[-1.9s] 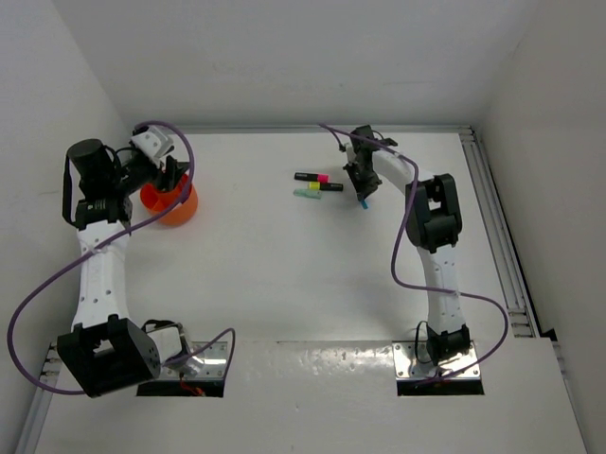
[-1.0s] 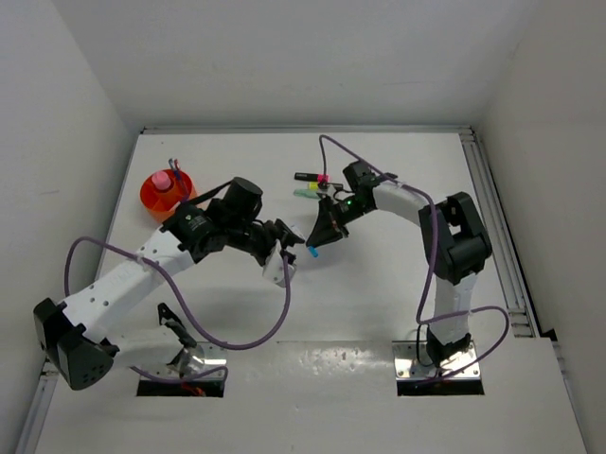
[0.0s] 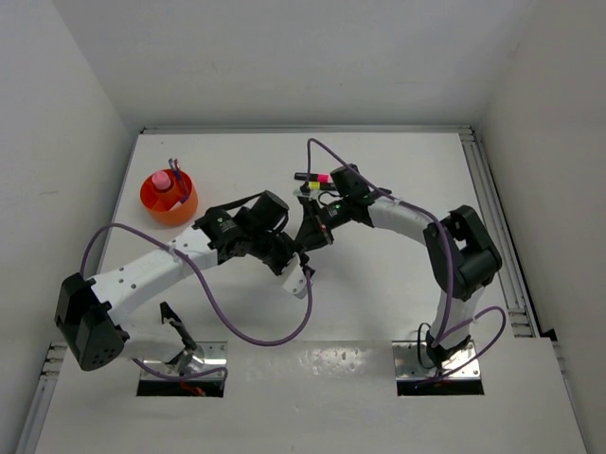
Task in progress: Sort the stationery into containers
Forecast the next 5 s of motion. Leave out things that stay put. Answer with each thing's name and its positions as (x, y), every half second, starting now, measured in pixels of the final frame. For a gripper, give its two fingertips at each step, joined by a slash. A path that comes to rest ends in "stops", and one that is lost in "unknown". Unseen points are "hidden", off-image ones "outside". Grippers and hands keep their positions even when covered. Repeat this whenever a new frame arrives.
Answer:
white marker with blue cap: hidden hidden (168, 191) (175, 193) (181, 194) stops
robot's left gripper: (306, 259)/(304, 261) (241, 195)/(243, 200) (187, 167)/(189, 170) (193, 171)/(195, 175) (202, 173)/(204, 176) (207, 168)/(209, 172) (207, 162)/(210, 165) (190, 159)/(192, 162) (173, 158)/(185, 168) (126, 161)/(130, 162) (130, 192)/(136, 192)
robot's right gripper: (292, 252)/(292, 252) (359, 183)/(361, 194) (353, 195)/(355, 205) (353, 198)/(355, 208) (352, 199)/(354, 209) (352, 201)/(354, 210) (352, 201)/(354, 210) (350, 202)/(353, 211) (350, 204)/(353, 215) (351, 206)/(354, 215) (352, 209)/(356, 216)

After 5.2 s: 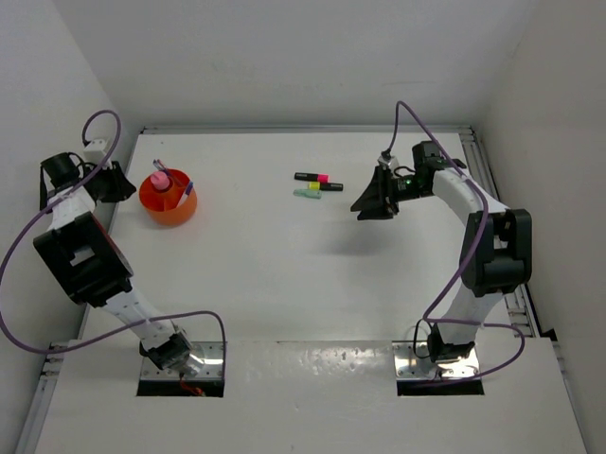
white marker with blue cap: (185, 196) (186, 194) (187, 192) (188, 188) (188, 184) (186, 181) (184, 179) (184, 179) (184, 179) (184, 179) hidden
black highlighter with yellow cap: (326, 186) (326, 186) (326, 186) (326, 186) (326, 186) (326, 186) (326, 186) (326, 186) (324, 185) (327, 198) (314, 208)
translucent green stationery piece: (307, 194) (307, 194) (307, 194) (307, 194) (307, 194) (307, 194) (307, 194) (307, 194) (307, 194) (306, 199) (304, 207)
robot's left gripper: (129, 187)/(135, 187) (133, 173)/(139, 173) (136, 180)/(141, 180) (140, 199)/(144, 199) (138, 195)/(143, 195) (103, 174)/(112, 174) (153, 157)/(162, 162) (182, 170)/(192, 179) (185, 172)/(195, 182) (185, 173)/(195, 182) (201, 187)/(210, 195)
robot's right gripper: (352, 210)/(357, 217) (352, 210)/(357, 217) (351, 211)/(356, 218) (350, 212)/(355, 219) (349, 212)/(354, 219) (350, 204)/(356, 209) (343, 189)/(351, 187) (341, 192)/(352, 181) (335, 188)/(342, 178) (337, 196)/(339, 192) (341, 212)/(343, 208)

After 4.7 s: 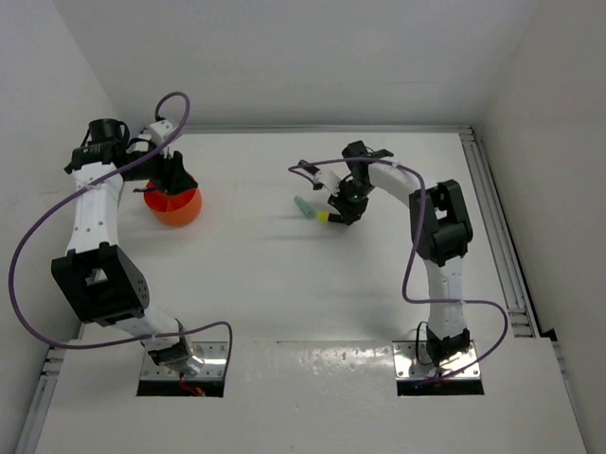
black highlighter with yellow cap: (334, 219) (296, 198) (276, 200) (244, 192) (199, 170) (177, 184) (182, 196) stops
robot's left gripper: (187, 174)/(197, 183) (227, 201)/(236, 207) (256, 193)/(266, 190) (261, 189)/(263, 188) (198, 143)/(202, 145) (185, 177)/(188, 181) (180, 172)/(187, 179) (182, 156)/(195, 169) (193, 152)/(207, 166) stops
robot's right gripper: (348, 221)/(350, 217) (311, 199)/(314, 195) (285, 212)/(288, 209) (277, 221)/(280, 217) (297, 190)/(313, 185) (304, 194)/(319, 192) (307, 191)/(322, 189) (323, 153)/(336, 149) (318, 174)/(334, 168) (314, 177)/(324, 170) (322, 194)/(325, 192)

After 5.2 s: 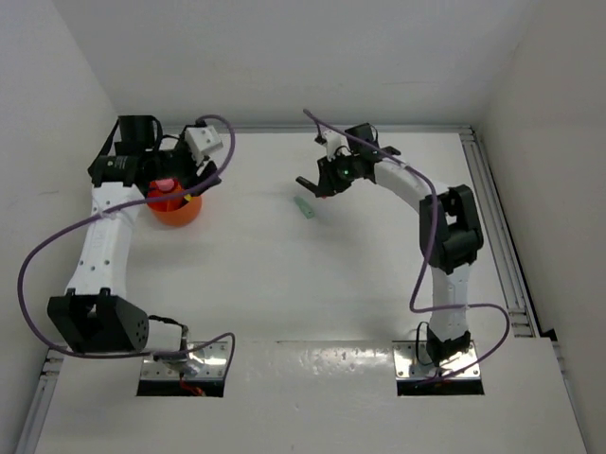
black highlighter with pink cap: (312, 187) (288, 232) hidden hidden (256, 221) (195, 188) (176, 176) (177, 183) (178, 198) stops
robot's left gripper: (209, 158)/(220, 180) (275, 200)/(273, 234) (287, 218)/(282, 242) (284, 225)/(282, 236) (267, 226)/(267, 232) (191, 183)/(196, 187) (176, 172)/(181, 175) (179, 177)/(183, 180) (167, 171)/(182, 183) (164, 137)/(185, 157) (161, 165)/(189, 181)
robot's right gripper: (318, 193)/(321, 191) (293, 234)/(295, 233) (289, 234)/(291, 233) (285, 235)/(287, 235) (295, 213)/(303, 213) (342, 182)/(349, 185) (341, 188)/(348, 192) (339, 193)/(347, 198) (336, 194)/(345, 197) (321, 205)/(331, 201) (305, 208)/(320, 200)

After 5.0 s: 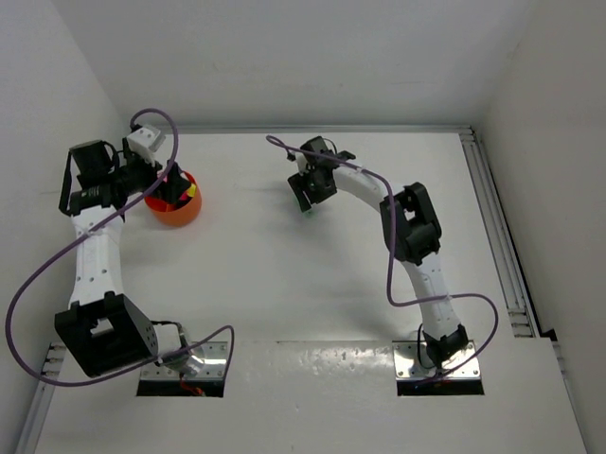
translucent green stationery piece: (304, 207) (305, 208) (291, 226) (255, 227) (252, 224) (241, 227) (218, 217) (145, 178) (144, 194) (149, 198) (154, 203)
robot's left gripper: (161, 165)/(189, 181) (164, 180)/(192, 190) (211, 214)/(222, 214) (229, 209)/(238, 208) (234, 216)/(243, 213) (242, 217)/(244, 214) (227, 209)/(229, 208) (132, 164)/(136, 163) (140, 182)/(143, 181) (141, 184)/(150, 182) (122, 143)/(154, 144)
robot's right gripper: (305, 208)/(320, 200) (308, 208)/(312, 206) (288, 225)/(291, 222) (252, 231)/(255, 227) (258, 227)/(261, 223) (247, 230)/(250, 225) (243, 237)/(259, 214) (277, 234)/(295, 215) (283, 234)/(302, 216) (285, 233)/(304, 215) (309, 210)/(330, 196)

